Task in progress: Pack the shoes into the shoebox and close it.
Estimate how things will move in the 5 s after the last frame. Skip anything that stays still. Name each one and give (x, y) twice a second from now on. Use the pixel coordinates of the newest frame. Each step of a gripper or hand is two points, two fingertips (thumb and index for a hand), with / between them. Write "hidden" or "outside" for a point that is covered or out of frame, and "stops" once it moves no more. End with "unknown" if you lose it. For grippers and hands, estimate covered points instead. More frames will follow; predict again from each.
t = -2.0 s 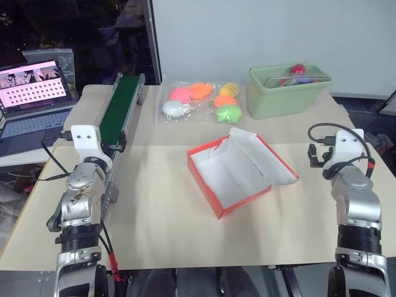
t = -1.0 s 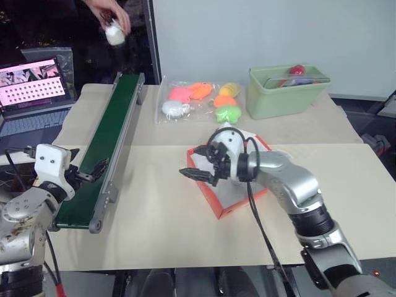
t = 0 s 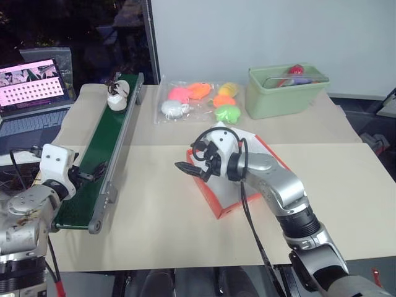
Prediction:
white shoe with brown laces: (118, 95) (112, 113) (103, 135) (105, 144) (121, 108) (188, 115) (197, 113) (215, 127) (237, 146) (247, 175) (245, 173)
left gripper: (79, 153)/(107, 162) (81, 152)/(113, 158) (85, 152)/(116, 158) (88, 157)/(110, 162) (106, 131)/(127, 135) (168, 132)/(188, 140) (174, 132)/(196, 140) (178, 135)/(202, 147) (182, 141)/(205, 159) (188, 144)/(210, 164) (186, 145)/(209, 165)
right gripper: (174, 163)/(191, 145) (176, 163)/(192, 145) (177, 163)/(193, 144) (179, 160)/(196, 141) (173, 140)/(191, 132) (187, 111)/(193, 132) (194, 108)/(198, 123) (212, 126)/(215, 137) (232, 146)/(234, 155) (240, 177)/(243, 182) (232, 173)/(236, 174)

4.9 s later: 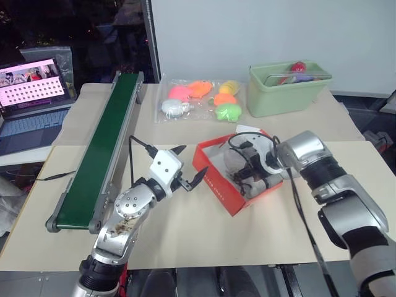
white shoe with brown laces: hidden hidden (7, 67) (117, 62) (120, 88) (111, 107) (103, 127) (96, 134) (91, 139) (119, 110) (184, 107)
left gripper: (186, 145)/(209, 166) (186, 142)/(209, 163) (94, 129)/(126, 132) (81, 141)/(113, 146) (83, 150)/(113, 156) (81, 147)/(110, 154) (79, 144)/(106, 153) (78, 146)/(101, 154) (79, 150)/(98, 155) (108, 124)/(124, 129) (172, 121)/(188, 123)
right gripper: (234, 176)/(239, 180) (222, 160)/(225, 152) (192, 121)/(213, 108) (182, 166)/(197, 147) (179, 173)/(193, 152) (178, 172)/(193, 152) (178, 172)/(192, 152) (178, 170)/(193, 151) (179, 168)/(195, 149) (185, 125)/(191, 122) (195, 106)/(198, 114)
human hand: outside outside (2, 62)/(19, 70) (101, 48)/(115, 53) (69, 33)/(82, 34) outside outside outside outside outside outside

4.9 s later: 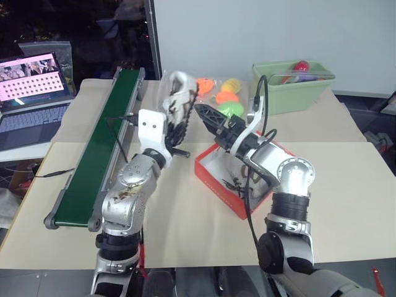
white shoe with brown laces: (245, 177) (245, 177) (245, 177) (245, 177) (245, 177) (245, 177) (246, 177) (248, 176) (249, 175) (250, 174) (252, 174)
white shoe with brown laces: (180, 107) (198, 107) (202, 107) (205, 103) (218, 129) (232, 162) (231, 172) (226, 178) (228, 178) (229, 178) (233, 179)
left gripper: (168, 120)/(185, 123) (186, 123)/(200, 125) (189, 123)/(204, 125) (191, 121)/(209, 129) (189, 141)/(205, 153) (188, 162)/(200, 176) (188, 163)/(201, 178) (188, 163)/(200, 178) (190, 164)/(202, 179) (191, 164)/(203, 180) (193, 162)/(205, 178)
right gripper: (195, 105)/(198, 113) (195, 107)/(199, 117) (196, 111)/(200, 120) (200, 106)/(203, 116) (215, 130)/(218, 137) (230, 161)/(234, 167) (229, 174)/(232, 177) (225, 182)/(228, 182) (226, 181)/(228, 180) (222, 181)/(224, 180) (220, 171)/(222, 172)

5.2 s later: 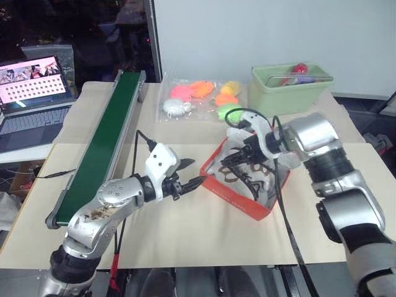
white shoe with brown laces: (255, 173) (254, 171) (251, 170) (246, 167) (244, 158) (249, 157) (244, 155) (244, 155) (243, 155) (240, 152) (236, 150)
white shoe with brown laces: (235, 180) (235, 180) (231, 179) (225, 173) (221, 161) (223, 159) (220, 159) (220, 159) (218, 158) (217, 155) (212, 154)
red shoebox: (249, 174) (250, 173) (246, 173) (243, 169) (241, 157) (244, 156) (241, 155) (241, 155) (239, 154) (237, 150) (241, 144)
left gripper: (195, 160)/(207, 176) (199, 171)/(209, 188) (199, 171)/(209, 188) (198, 170)/(210, 186) (201, 169)/(212, 185) (201, 170)/(212, 186) (202, 169)/(213, 185) (199, 167)/(210, 183) stops
right gripper: (221, 162)/(223, 164) (298, 155)/(299, 157) (270, 200)/(272, 202) (238, 205)/(240, 207) (230, 189)/(232, 191) (259, 188)/(260, 190) (262, 180)/(265, 181) (277, 179)/(279, 177) (273, 159)/(277, 157) (265, 151)/(269, 151) (270, 147)/(274, 145)

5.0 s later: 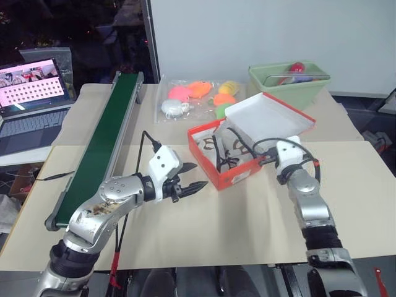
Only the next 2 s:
red shoebox: (241, 144) (228, 143) (222, 156) (225, 157) (221, 156)
right gripper: (270, 147)/(274, 145) (268, 125)/(271, 126) (232, 143)/(235, 140) (224, 139)/(227, 137) (216, 152)/(219, 150)

